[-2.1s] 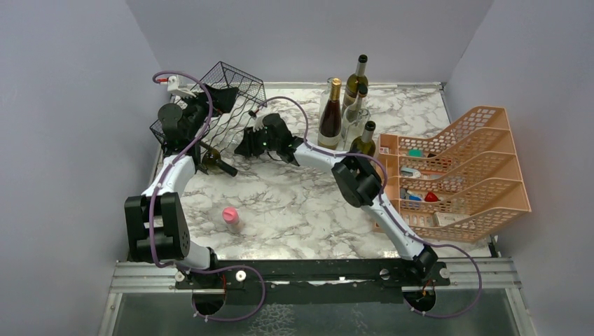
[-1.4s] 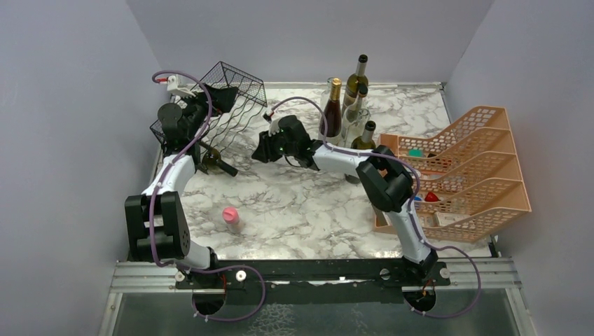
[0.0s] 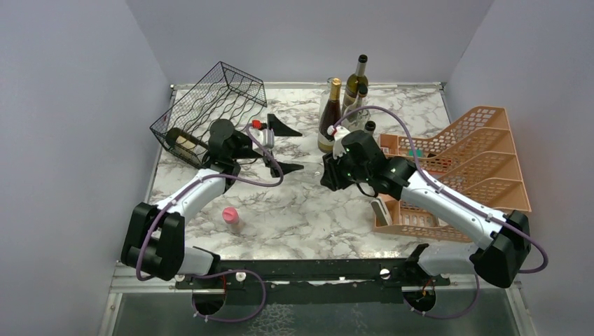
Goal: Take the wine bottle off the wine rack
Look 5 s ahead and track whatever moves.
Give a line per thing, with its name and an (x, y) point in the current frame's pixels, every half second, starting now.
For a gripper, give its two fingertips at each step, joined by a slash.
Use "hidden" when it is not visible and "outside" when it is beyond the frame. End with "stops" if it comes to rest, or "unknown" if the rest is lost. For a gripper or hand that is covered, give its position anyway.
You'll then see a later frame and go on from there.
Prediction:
clear glass bottle: (304, 172) (313, 173) (316, 174) (316, 173) (316, 171) (317, 169) (319, 166) (326, 158) (330, 150) stops
robot's left gripper: (303, 135)/(304, 166) (329, 160)/(326, 190) (329, 167)/(328, 187) (330, 163)/(330, 181) (331, 162)/(331, 180) (329, 163)/(330, 180) (331, 150)/(333, 179) (306, 122)/(317, 149) (265, 100)/(288, 118) (266, 100)/(289, 116) (261, 98)/(285, 114)
robot's right gripper: (322, 181)/(329, 177) (326, 180)/(332, 176) (328, 181)/(334, 177) (320, 170)/(337, 163) (318, 162)/(335, 157) (320, 157)/(327, 154) (323, 154)/(331, 151) (328, 143)/(336, 141) (331, 133)/(339, 131) (330, 128)/(338, 126) (323, 129)/(342, 124)

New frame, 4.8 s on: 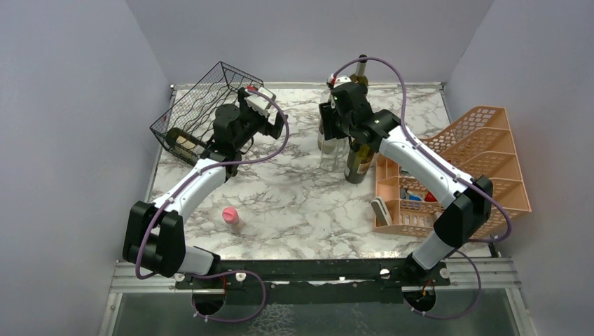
dark green wine bottle: (197, 151) (197, 151) (197, 151) (197, 151) (197, 151) (197, 151) (201, 154) (216, 160) (244, 170) (285, 173) (308, 182)
robot's left gripper: (264, 99)/(287, 115) (254, 97)/(278, 110) (218, 90)/(245, 97) (216, 90)/(243, 96) (212, 90)/(238, 93) (212, 91)/(237, 93) (213, 92)/(238, 94) (214, 92)/(238, 93) (219, 92)/(242, 94) (256, 96)/(277, 105) (308, 120)/(316, 148)
robot's right gripper: (325, 130)/(341, 126) (320, 127)/(339, 119) (268, 168)/(282, 153) (242, 181)/(256, 170) (223, 177)/(236, 168) (218, 175)/(226, 170) (221, 174)/(225, 171) (238, 180)/(243, 177) (267, 187)/(272, 183) (310, 188)/(316, 184) (332, 194)/(339, 190)

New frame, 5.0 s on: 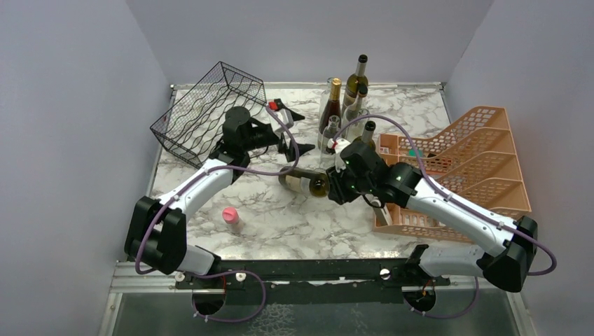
dark green wine bottle: (307, 182) (317, 180) (318, 183) (316, 184) (316, 184) (316, 181) (321, 177) (328, 175) (333, 168) (334, 164) (337, 169)
robot's left gripper: (306, 118)/(315, 145) (334, 159)/(332, 186) (342, 172)/(339, 196) (342, 172)/(340, 195) (341, 171)/(340, 194) (342, 163)/(341, 192) (312, 125)/(321, 156) (277, 99)/(300, 122) (269, 97)/(294, 117) (264, 96)/(290, 115) (264, 97)/(290, 115)
robot's right gripper: (331, 194)/(337, 190) (342, 192)/(349, 188) (341, 190)/(348, 185) (337, 183)/(350, 178) (331, 179)/(344, 176) (332, 173)/(339, 171) (333, 169)/(341, 166) (335, 167)/(342, 164) (339, 157)/(346, 154) (337, 153)/(345, 150) (341, 158)/(348, 155)

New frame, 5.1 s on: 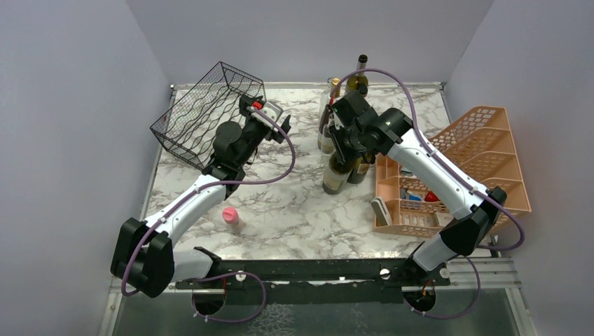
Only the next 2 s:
robot's left gripper: (264, 97)/(290, 115) (263, 97)/(289, 115) (262, 97)/(288, 114) (253, 91)/(281, 108) (222, 80)/(258, 97)
robot's right gripper: (340, 158)/(348, 155) (332, 159)/(347, 152) (330, 153)/(352, 141) (362, 129)/(395, 117) (434, 121)/(471, 112)

